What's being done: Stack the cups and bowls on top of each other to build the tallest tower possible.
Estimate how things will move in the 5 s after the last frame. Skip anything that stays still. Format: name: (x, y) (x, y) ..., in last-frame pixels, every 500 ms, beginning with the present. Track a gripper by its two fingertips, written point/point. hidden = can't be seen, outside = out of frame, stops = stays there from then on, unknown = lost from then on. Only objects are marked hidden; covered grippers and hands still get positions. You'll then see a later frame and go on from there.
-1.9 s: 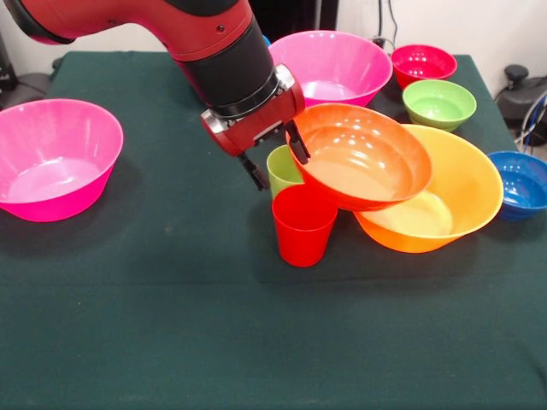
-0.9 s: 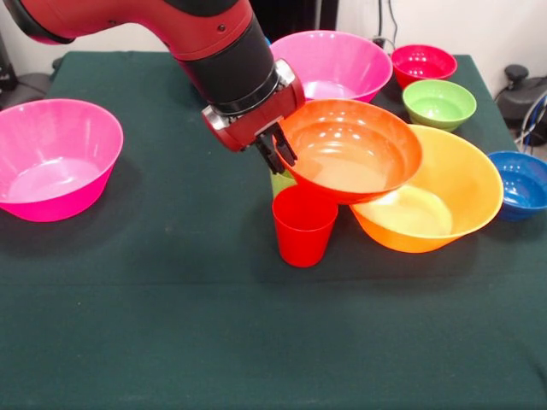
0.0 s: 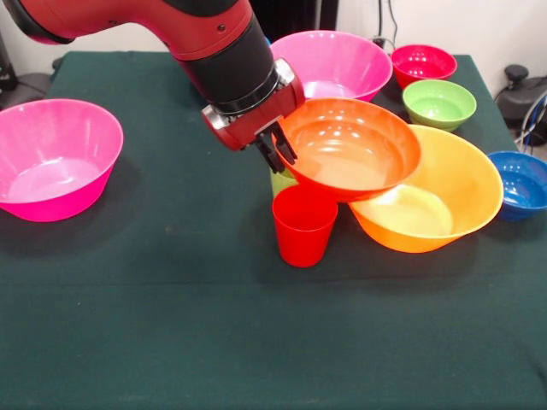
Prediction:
orange bowl: (348, 149) (343, 153) (338, 157) (333, 155) (326, 147) (323, 146) (316, 147) stops
gripper: (290, 163)/(290, 163) (286, 166)/(286, 166) (280, 171)/(280, 171) (275, 169)/(275, 169) (271, 163)/(271, 163) (268, 162)/(268, 162) (261, 166)/(261, 166) (261, 171)/(261, 171) stops

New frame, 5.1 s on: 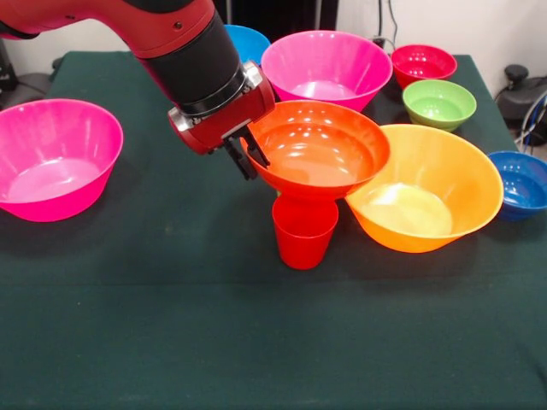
orange bowl: (315, 149) (315, 149) (316, 149) (319, 148) (322, 148) (331, 151) (336, 154) (343, 156) stops
gripper: (262, 170)/(262, 170) (263, 169)/(263, 169) (264, 169)/(264, 169) (269, 168)/(269, 168) (273, 166)/(273, 166) (277, 168)/(277, 168) (282, 170)/(278, 172) (298, 162)/(268, 182) (299, 163)/(269, 184) (300, 163)/(269, 183) (294, 153)/(263, 173)

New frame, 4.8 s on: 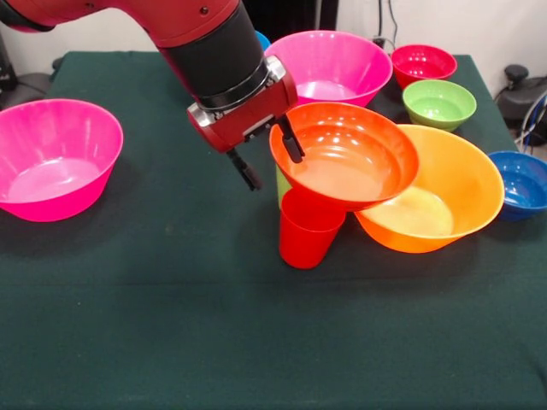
gripper: (298, 160)/(267, 181) (289, 143)/(257, 164) (263, 114)/(229, 136) (220, 92)/(182, 113) (190, 84)/(152, 105) (182, 82)/(143, 102) (181, 82)/(141, 103) (174, 91)/(136, 111) (143, 117)/(104, 132) (133, 132)/(92, 145) (175, 159)/(138, 173)

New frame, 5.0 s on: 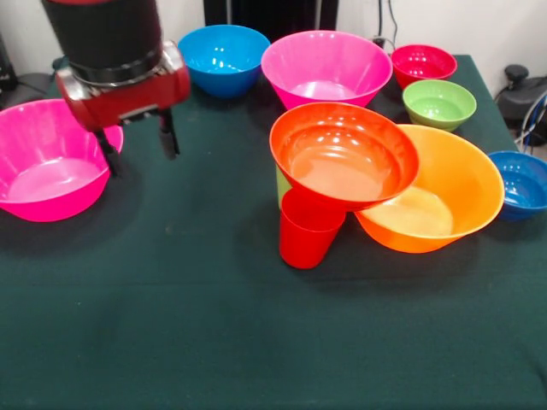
gripper: (175, 159)/(138, 173) (192, 172)/(158, 186) (163, 164)/(129, 176) (125, 129)/(85, 138) (131, 126)/(88, 134) (150, 141)/(111, 151) (149, 146)/(114, 154) (139, 145)/(105, 152) (142, 151)/(110, 158) (132, 150)/(118, 153) (117, 150)/(116, 150)

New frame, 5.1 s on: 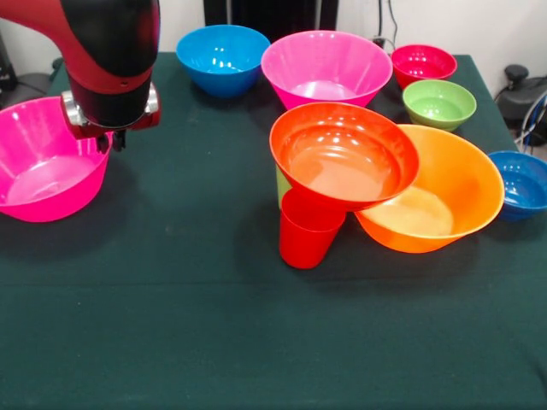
large pink bowl: (44, 159) (41, 158) (47, 178) (48, 173) (35, 149) (37, 136) (55, 134) (100, 134) (145, 127) (185, 114) (218, 96)
gripper: (117, 149)/(116, 150) (114, 146)/(113, 146) (105, 130)/(105, 130) (108, 112)/(108, 112) (98, 93)/(98, 93) (105, 78)/(105, 78) (132, 76)/(132, 76) (193, 73)/(193, 73) (238, 62)/(238, 62) (279, 53)/(279, 53) (322, 31)/(322, 31)

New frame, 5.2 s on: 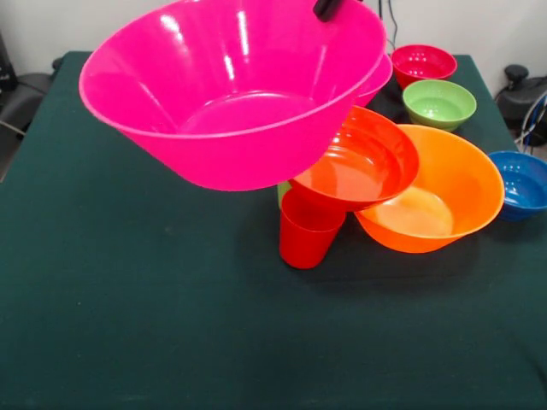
large pink bowl: (233, 86) (268, 70) (309, 65) (340, 62) (344, 62) (335, 75) (338, 93) (338, 104) (350, 111) (362, 115) (360, 115)
gripper: (342, 20)/(342, 20) (372, 9)/(372, 9) (408, 7)/(408, 7) (435, 7)/(435, 7) (433, 12)/(433, 12) (422, 30)/(422, 30) (420, 53)/(420, 53) (416, 66)/(416, 66) (427, 76)/(427, 76) (436, 81)/(436, 81) (430, 79)/(430, 79)

